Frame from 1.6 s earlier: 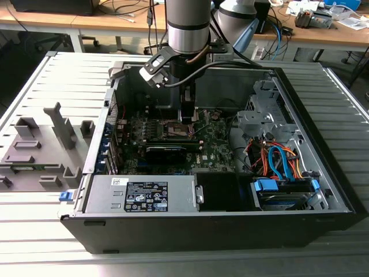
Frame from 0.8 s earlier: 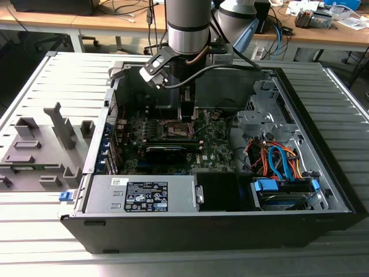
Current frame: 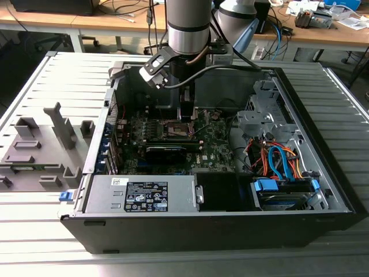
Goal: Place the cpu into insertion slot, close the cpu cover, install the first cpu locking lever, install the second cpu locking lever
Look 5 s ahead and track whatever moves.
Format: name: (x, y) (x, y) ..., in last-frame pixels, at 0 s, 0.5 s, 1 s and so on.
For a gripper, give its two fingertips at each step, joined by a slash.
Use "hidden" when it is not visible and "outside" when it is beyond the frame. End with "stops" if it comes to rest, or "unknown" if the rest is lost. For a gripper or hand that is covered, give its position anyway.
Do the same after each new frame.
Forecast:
gripper: (186, 121)/(186, 109) (186, 121)/(186, 109) (186, 121)/(186, 109) (186, 121)/(186, 109) (186, 122)/(186, 110) (186, 122)/(186, 110) (186, 122)/(186, 110) (186, 123)/(186, 111) (186, 123)/(186, 111) (185, 125)/(185, 112) (185, 129)/(185, 117)

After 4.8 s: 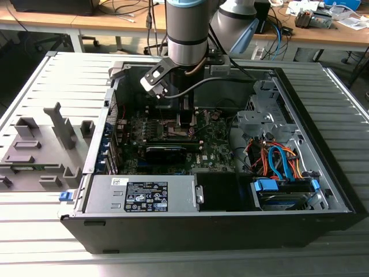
gripper: (185, 125)/(185, 113) (185, 130)/(185, 118) (185, 130)/(185, 118) (185, 130)/(184, 118) (185, 130)/(184, 118) (184, 130)/(184, 118) stops

